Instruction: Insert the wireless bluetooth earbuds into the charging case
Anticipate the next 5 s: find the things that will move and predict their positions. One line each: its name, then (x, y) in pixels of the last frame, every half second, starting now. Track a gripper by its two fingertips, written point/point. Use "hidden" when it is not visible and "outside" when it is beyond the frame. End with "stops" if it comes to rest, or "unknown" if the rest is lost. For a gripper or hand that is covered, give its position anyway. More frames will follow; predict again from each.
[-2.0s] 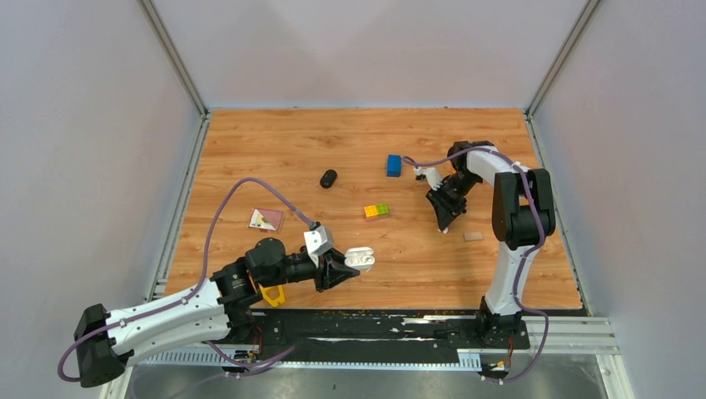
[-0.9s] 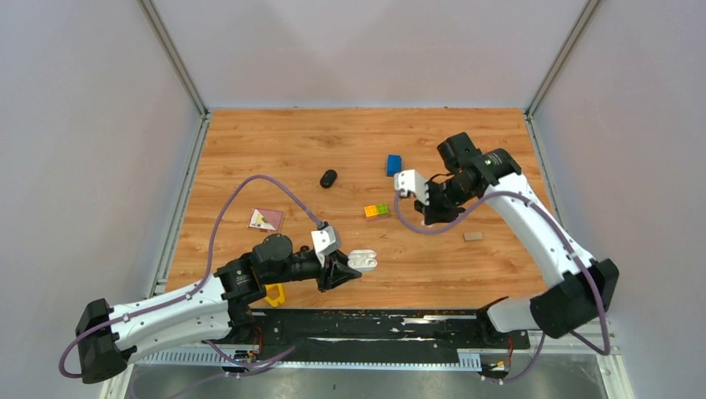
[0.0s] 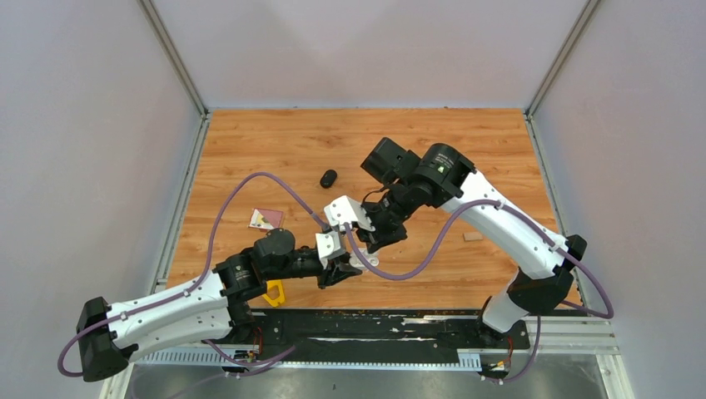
robot's right gripper: (370, 249)/(370, 248) (362, 256)/(361, 255) (359, 255)/(358, 253) (355, 253)/(355, 251) (353, 254)/(352, 253) stops

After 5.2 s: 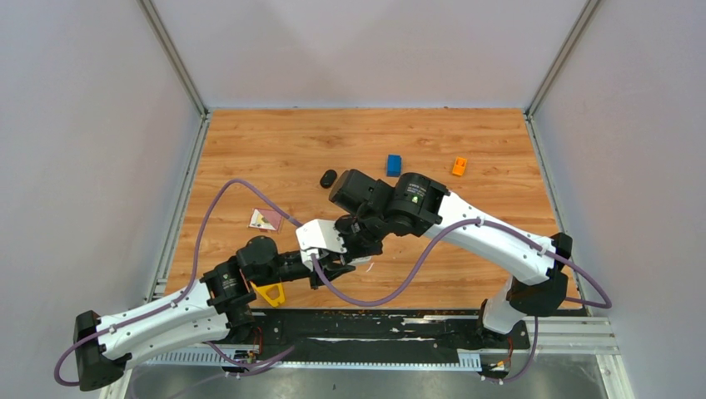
white charging case: (356, 255) (355, 255) (355, 254) (356, 253) (357, 253) (362, 256) (372, 254) (371, 246) (370, 237) (379, 244) (384, 249)
white earbud: hidden hidden hidden hidden (363, 256) (368, 260) (377, 258) hidden hidden hidden hidden
robot's left gripper: (353, 258)/(355, 266) (351, 257)/(354, 265) (351, 257)/(354, 265) (353, 256)/(355, 263) (354, 258)/(357, 265) (358, 263)/(360, 270) (370, 259)/(372, 266) (373, 248)/(376, 254) (364, 241)/(370, 245) (376, 252)/(382, 253) (381, 256)/(389, 255)
robot's right gripper: (350, 256)/(349, 254) (347, 257)/(346, 255) (349, 259)/(346, 252) (354, 253)/(351, 243) (410, 200)/(418, 174) (401, 256)/(397, 223) (388, 269)/(380, 235) (395, 273)/(387, 237) (426, 236)/(437, 210) (420, 252)/(433, 233) (417, 243)/(433, 223)

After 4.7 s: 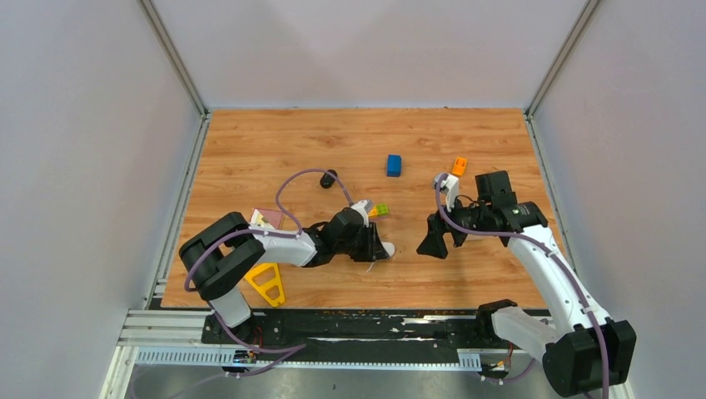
black charging case: (329, 179) (329, 179) (329, 179) (329, 179) (329, 179) (329, 179) (326, 195) hidden hidden (347, 260) (347, 260)
robot's left gripper: (383, 256)/(388, 256) (365, 250)/(380, 251) (338, 161)/(360, 169) (312, 178)/(332, 182) (322, 176)/(341, 180) (321, 177)/(335, 179) (322, 188)/(333, 189) (329, 249)/(341, 249) (338, 259)/(352, 258) (331, 247)/(349, 246) (287, 245)/(304, 244)
robot's right gripper: (417, 250)/(432, 231) (417, 243)/(432, 223) (416, 243)/(431, 222) (416, 242)/(431, 221) (417, 241)/(433, 220) (417, 241)/(433, 220) (418, 241)/(433, 220) (417, 241)/(432, 221) (418, 241)/(434, 220) (418, 239)/(433, 221) (368, 269)/(377, 248)

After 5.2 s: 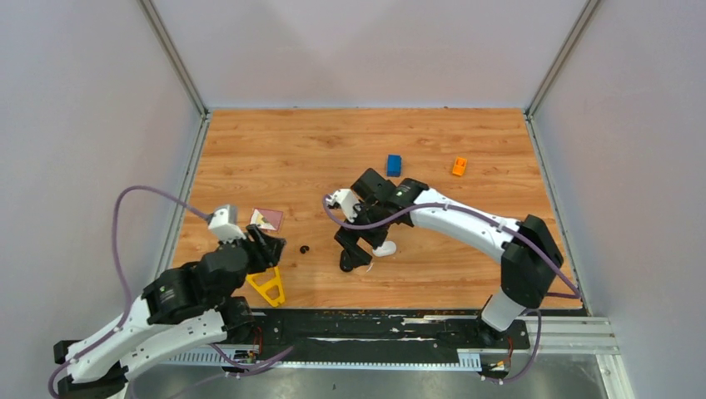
robot's left gripper: (270, 243)/(285, 239) (254, 240)/(273, 237) (262, 240)/(281, 239) (270, 240)/(289, 239) (274, 240)/(292, 239) (276, 241)/(294, 240) (314, 243)/(333, 247) (345, 246)/(360, 250) (349, 246)/(358, 248) (363, 246)/(371, 249) (370, 245)/(374, 247)
robot's right gripper: (354, 264)/(368, 241) (338, 265)/(357, 249) (338, 260)/(358, 247) (344, 265)/(361, 252) (348, 269)/(359, 257) (351, 263)/(356, 256) (365, 256)/(368, 243) (380, 262)/(381, 249) (375, 262)/(375, 249) (379, 244)/(377, 230) (381, 249)/(378, 234)

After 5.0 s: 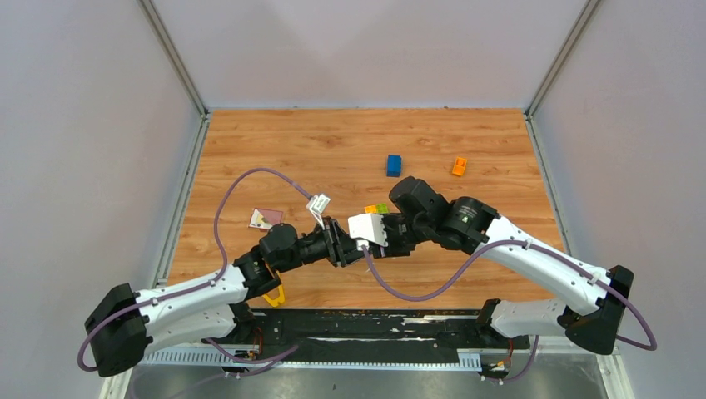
robot's left gripper: (370, 245)/(375, 247) (375, 247)/(377, 249) (368, 250)/(370, 254) (369, 252)/(370, 259) (375, 253)/(377, 260) (378, 251)/(380, 258) (378, 248)/(381, 256) (381, 249)/(383, 256) (381, 245)/(383, 251) (383, 252)/(384, 259) (377, 254)/(378, 261)
robot's right gripper: (380, 249)/(378, 234) (382, 252)/(379, 237) (388, 241)/(386, 221) (399, 250)/(395, 232) (388, 253)/(384, 239) (385, 254)/(384, 248) (387, 252)/(385, 245) (388, 252)/(386, 245) (387, 243)/(386, 236) (387, 239)/(385, 229) (433, 197)/(435, 187)

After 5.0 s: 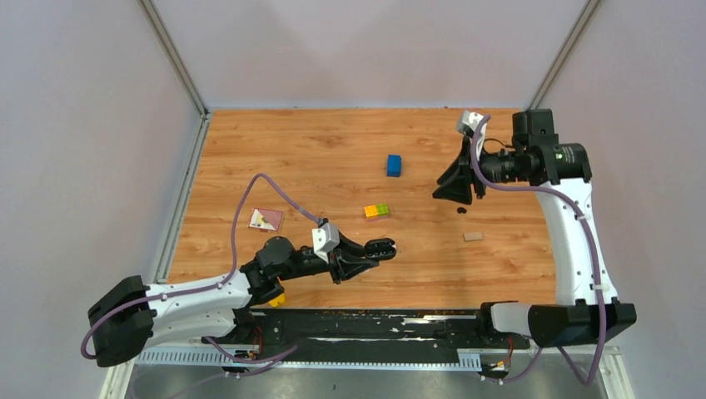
black charging case: (381, 249) (371, 251) (365, 253) stops
robot's left gripper: (377, 254)/(379, 261) (364, 255)/(366, 263) (359, 259)/(361, 266) stops
robot's right gripper: (433, 194)/(436, 183) (441, 214)/(445, 208) (442, 199)/(444, 194) (468, 204)/(469, 197) (469, 207)/(470, 200) (464, 203)/(465, 196) (463, 204)/(464, 198) (463, 208)/(464, 201) (463, 209)/(464, 204) (462, 210)/(463, 206) (460, 211)/(461, 210)

